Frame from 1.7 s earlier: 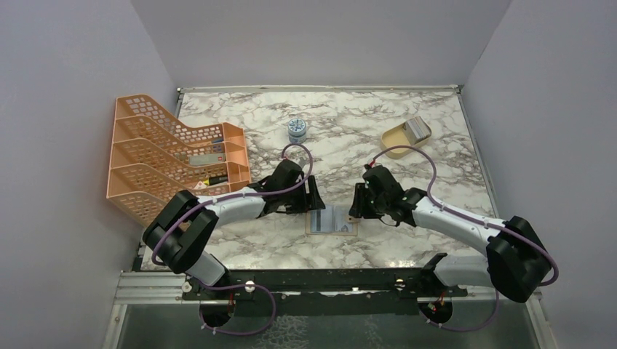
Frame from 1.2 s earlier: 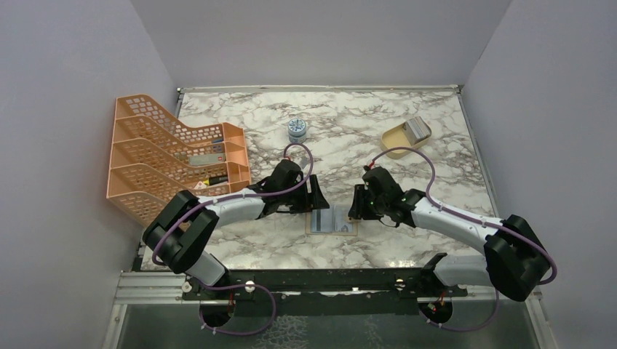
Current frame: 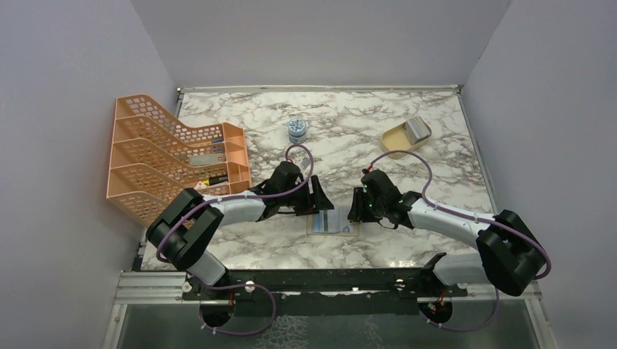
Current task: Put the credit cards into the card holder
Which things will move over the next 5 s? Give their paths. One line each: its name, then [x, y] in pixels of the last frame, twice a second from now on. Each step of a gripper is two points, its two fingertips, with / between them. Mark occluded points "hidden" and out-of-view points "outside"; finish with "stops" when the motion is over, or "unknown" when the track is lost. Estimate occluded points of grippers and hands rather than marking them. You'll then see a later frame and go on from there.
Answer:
robot's left gripper: [320, 210]/[333, 207] [327, 208]/[339, 204] [339, 209]/[350, 206] [341, 212]/[352, 210] [320, 199]/[342, 202] [306, 194]/[329, 205] [299, 193]/[321, 209] stops
robot's right gripper: [349, 217]/[357, 217] [349, 217]/[357, 217] [364, 201]/[372, 202] [382, 166]/[392, 168] [386, 141]/[397, 142] [398, 125]/[410, 123] [408, 127]/[420, 123] [410, 134]/[421, 130] stops

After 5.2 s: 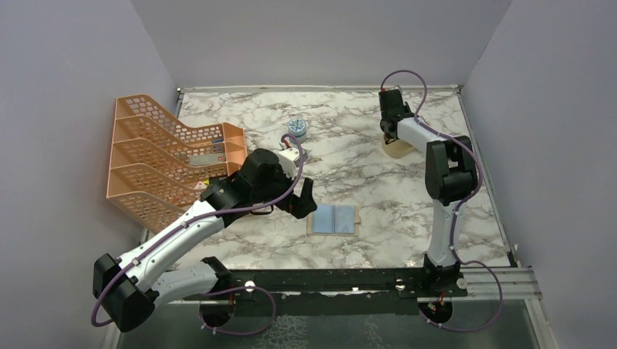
silver credit card: hidden hidden hidden [350, 189] [345, 204] [341, 216] stops
robot's left gripper: [295, 192]/[316, 207] [295, 192]/[316, 205] [300, 201]/[318, 208] [311, 214]/[311, 214] [312, 221]/[312, 221] [313, 221]/[313, 221] stops
robot's right gripper: [413, 129]/[417, 127] [407, 126]/[408, 125] [386, 137]/[387, 137] [352, 190]/[353, 190] [345, 210]/[346, 210] [344, 215]/[344, 216] [343, 218]/[343, 219] stops

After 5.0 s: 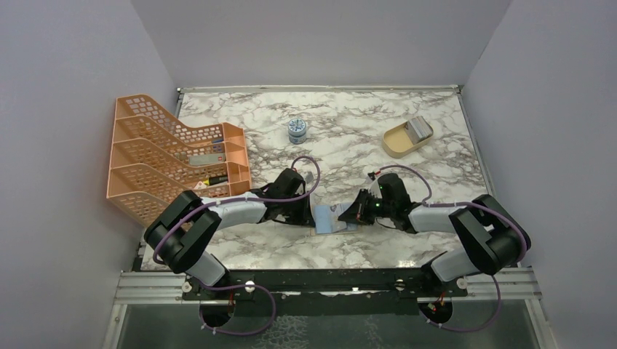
silver credit card: [338, 218] [336, 218] [335, 218] [333, 219] [329, 220] stops
robot's left gripper: [315, 225]/[315, 225] [315, 226]/[315, 226] [317, 227]/[317, 227] [317, 227]/[317, 227] [317, 226]/[317, 226] [313, 223]/[313, 223] [300, 203]/[316, 204] [288, 189]/[313, 196] [280, 185]/[306, 193] [275, 184]/[302, 190] [275, 185]/[301, 191]
robot's right gripper: [339, 218]/[340, 219] [337, 219]/[338, 219] [338, 214]/[344, 216] [333, 214]/[341, 216] [327, 218]/[334, 219] [324, 217]/[331, 217] [324, 175]/[332, 173] [374, 133]/[385, 132] [408, 124]/[418, 122] [411, 130]/[420, 126] [415, 131]/[423, 127]

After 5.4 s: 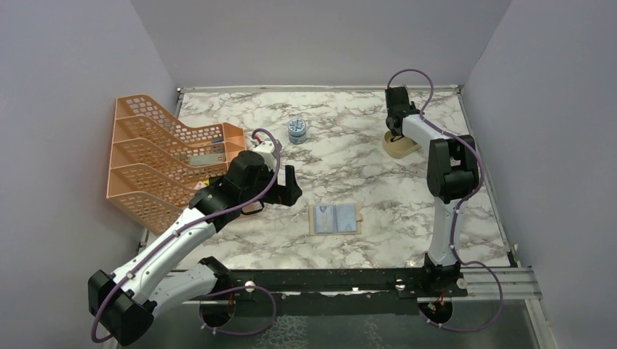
silver credit card: hidden hidden hidden [389, 145] [359, 162] [341, 178] [332, 186] [327, 194] [325, 203] [325, 214] [326, 218]
robot's left gripper: [275, 186]/[301, 191] [276, 185]/[301, 191] [278, 186]/[302, 192] [286, 188]/[309, 194] [300, 192]/[318, 191] [313, 178]/[322, 175] [320, 179]/[323, 178] [320, 181]/[320, 181] [317, 190]/[317, 190] [321, 203]/[321, 203] [324, 207]/[324, 207]
robot's right gripper: [416, 131]/[422, 128] [417, 129]/[421, 127] [414, 124]/[415, 124] [399, 137]/[401, 137] [366, 163]/[366, 164] [350, 182]/[351, 182] [341, 186]/[341, 186] [338, 193]/[338, 194] [341, 197]/[347, 200] [351, 203]/[359, 205] [350, 210]/[356, 210]

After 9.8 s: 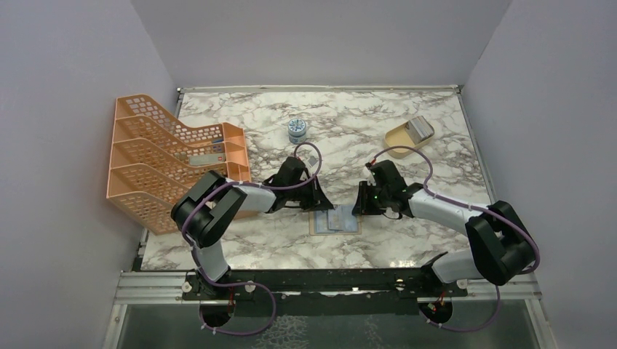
silver credit card: [335, 217] [337, 218] [339, 218] [342, 218] [346, 219] stops
robot's left gripper: [332, 206]/[332, 206] [328, 205]/[335, 202] [328, 212]/[337, 210] [330, 215]/[340, 212] [338, 215]/[347, 213] [341, 216]/[350, 214] [339, 214]/[350, 212] [317, 204]/[330, 201] [315, 209]/[326, 205] stops
robot's right gripper: [353, 212]/[358, 212] [354, 211]/[359, 211] [355, 214]/[360, 214] [354, 215]/[359, 215] [354, 215]/[358, 215] [353, 215]/[357, 215] [354, 215]/[359, 216] [348, 214]/[353, 215] [334, 218]/[338, 218] stops

